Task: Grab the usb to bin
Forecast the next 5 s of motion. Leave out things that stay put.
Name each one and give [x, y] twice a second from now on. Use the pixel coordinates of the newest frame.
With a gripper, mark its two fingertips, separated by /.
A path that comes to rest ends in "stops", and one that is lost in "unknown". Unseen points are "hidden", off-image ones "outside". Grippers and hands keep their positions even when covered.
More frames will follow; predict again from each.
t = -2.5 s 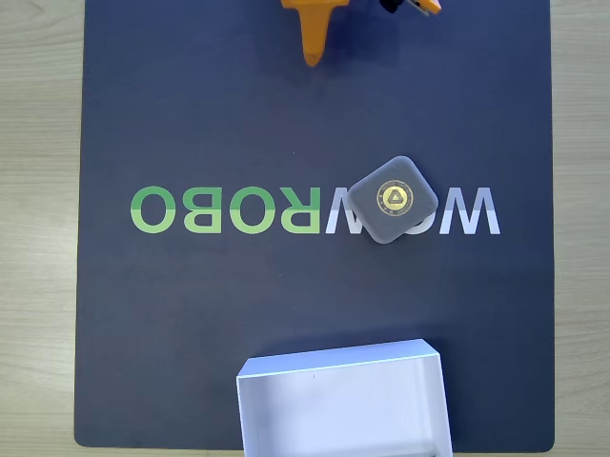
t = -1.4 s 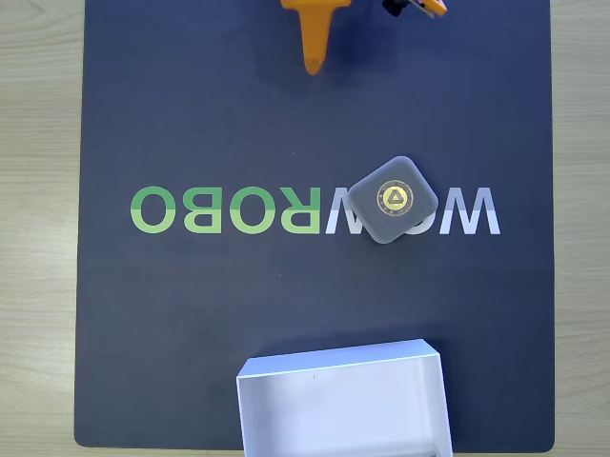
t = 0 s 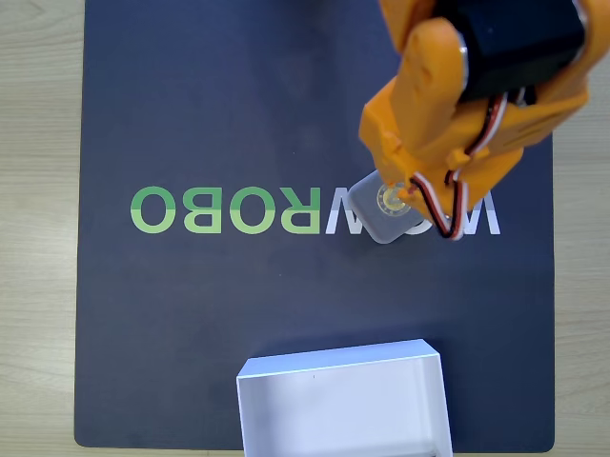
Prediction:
dark square USB case with gold emblem: [393, 200] [393, 200] [392, 199] [390, 197] [387, 195] [389, 194] [376, 187] [242, 124] [222, 224] [284, 386] [334, 429]
gripper: [401, 195]/[403, 192] [388, 189]/[421, 138] [364, 169]/[403, 122] [365, 173]/[404, 126] [365, 176]/[402, 131] [365, 179]/[396, 142] [374, 197]/[411, 155] [219, 96]/[303, 79] [186, 171]/[266, 162] [297, 382]/[364, 359] [337, 414]/[393, 389]

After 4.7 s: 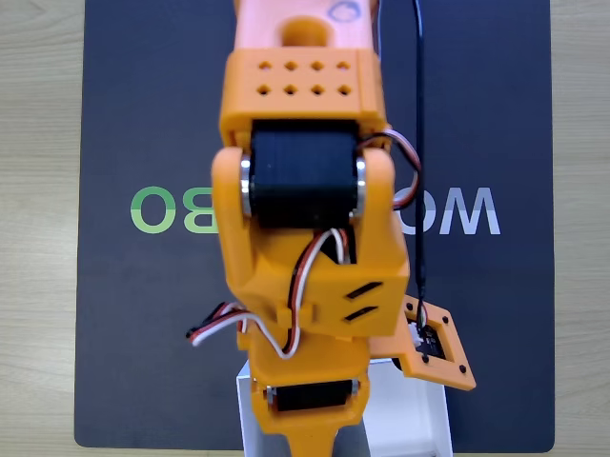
dark square USB case with gold emblem: [311, 439] [350, 422] [364, 414] [350, 410] [344, 408] stops
gripper: [305, 416]/[366, 394] [341, 404]/[395, 380] [355, 402]/[404, 372] [355, 402]/[414, 366] [352, 403]/[427, 348] [355, 439]/[454, 366] [331, 376]/[402, 338] [277, 151]/[308, 145] [265, 60]/[266, 60] [284, 62]/[284, 62] [303, 69]/[308, 67]

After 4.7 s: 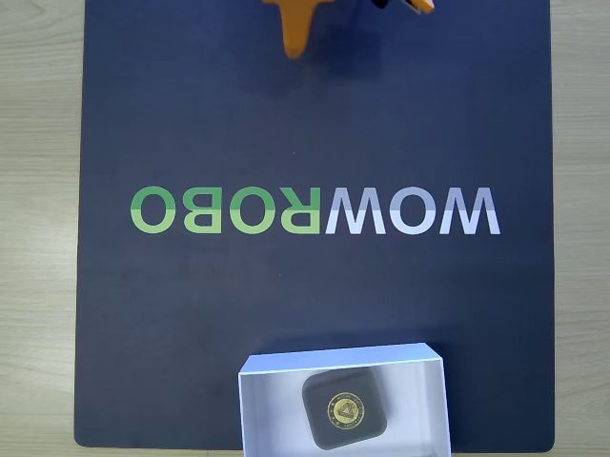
gripper: [289, 62]/[289, 62] [297, 70]/[315, 66] [295, 68]/[296, 68] stops

